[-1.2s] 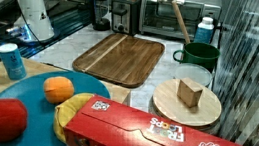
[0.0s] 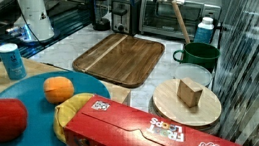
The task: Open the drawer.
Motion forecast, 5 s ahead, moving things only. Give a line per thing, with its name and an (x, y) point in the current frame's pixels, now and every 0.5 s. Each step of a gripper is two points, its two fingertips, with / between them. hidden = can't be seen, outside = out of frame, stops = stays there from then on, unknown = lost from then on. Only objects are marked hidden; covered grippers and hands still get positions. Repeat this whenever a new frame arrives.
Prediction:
robot gripper: outside outside (104, 44)/(116, 37) (95, 50)/(108, 42) (81, 60)/(96, 50) (83, 65)/(99, 55) (86, 71)/(102, 60) (85, 77)/(101, 67) (84, 81)/(101, 71) (86, 82)/(103, 73) (87, 84)/(105, 75)

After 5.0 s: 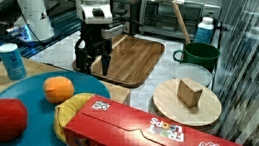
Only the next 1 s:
wooden drawer with black handle: (77, 77) (80, 74) (82, 72)
robot gripper: (87, 84)/(105, 75) (91, 80)/(111, 72) (93, 77)/(115, 71)

